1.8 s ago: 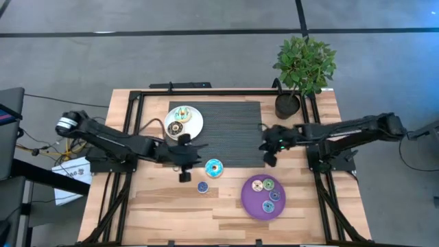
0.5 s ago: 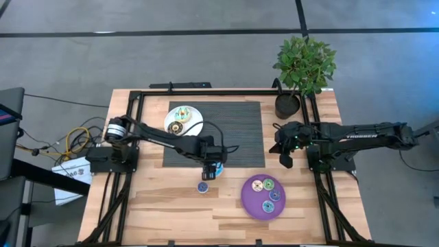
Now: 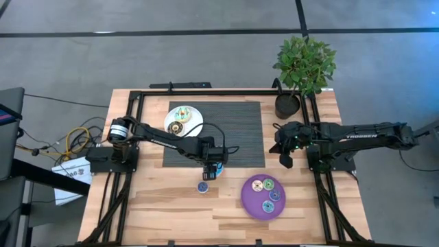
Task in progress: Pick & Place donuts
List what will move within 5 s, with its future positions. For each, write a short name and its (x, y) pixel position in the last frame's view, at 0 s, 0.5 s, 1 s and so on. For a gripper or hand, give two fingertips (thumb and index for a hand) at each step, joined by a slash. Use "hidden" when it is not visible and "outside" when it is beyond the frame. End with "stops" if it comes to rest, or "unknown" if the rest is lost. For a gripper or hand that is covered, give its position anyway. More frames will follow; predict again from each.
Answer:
large light-blue frosted donut: (214, 168) (214, 168) (214, 168) (215, 167) (217, 163) (211, 142) (204, 132) (197, 125) (192, 121) stops
robot's left gripper: (214, 156)/(215, 167) (215, 156)/(215, 166) (216, 160)/(216, 170) (216, 161)/(216, 169) (219, 156)/(219, 163) (213, 135)/(213, 141) (196, 124)/(198, 129) (192, 119)/(193, 123) (191, 117)/(193, 121) stops
robot's right gripper: (269, 152)/(269, 152) (269, 152)/(269, 152) (269, 151)/(269, 151) (269, 151)/(269, 151) (269, 151)/(269, 151) (269, 151)/(269, 151) (266, 140)/(266, 140) (265, 133)/(265, 133) stops

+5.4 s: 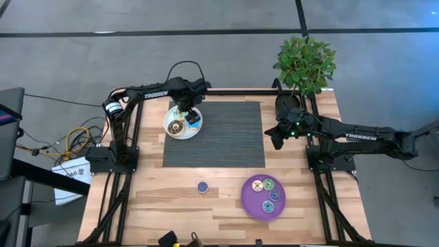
robot's left gripper: (184, 110)/(190, 118) (185, 109)/(193, 117) (192, 117)/(201, 126) (195, 139)/(203, 149) (204, 149)/(208, 161) (210, 173)/(211, 185) (205, 179)/(205, 191) (205, 177)/(205, 188) (201, 180)/(202, 191) (201, 184)/(201, 195) (204, 181)/(204, 192)
robot's right gripper: (265, 132)/(265, 132) (264, 134)/(264, 134) (264, 136)/(264, 136) (265, 136)/(265, 136) (268, 140)/(268, 140) stops

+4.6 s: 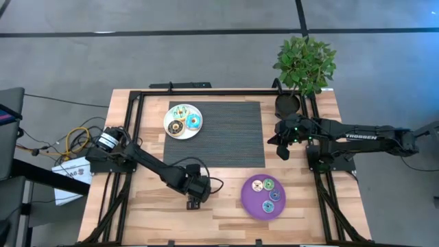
robot's left gripper: (202, 183)/(202, 194) (205, 181)/(205, 192) (207, 181)/(207, 191) (220, 176)/(221, 184) (248, 176)/(246, 185) (251, 193)/(248, 201) (250, 195)/(246, 203) (249, 193)/(246, 202) (250, 190)/(245, 202) (247, 175)/(244, 187) (227, 161)/(226, 167)

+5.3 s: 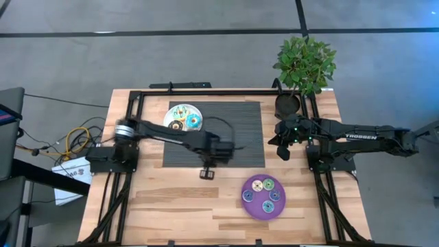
robot's left gripper: (214, 162)/(213, 163) (196, 146)/(196, 146) (181, 143)/(181, 143) (171, 139)/(171, 139) stops
robot's right gripper: (268, 143)/(268, 143) (268, 142)/(268, 142) (266, 141)/(266, 141) (266, 141)/(266, 141) (266, 141)/(266, 141) (268, 143)/(268, 143) (279, 145)/(279, 145) (275, 151)/(275, 151) (274, 143)/(274, 143) stops

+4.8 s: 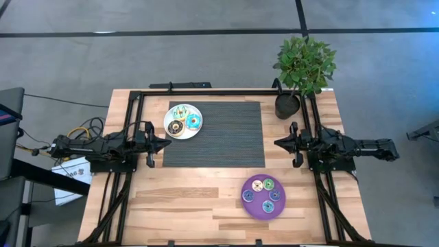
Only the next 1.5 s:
human hand: outside (0, 244)/(4, 236) (1, 239)/(13, 223) (1, 239)/(14, 223)

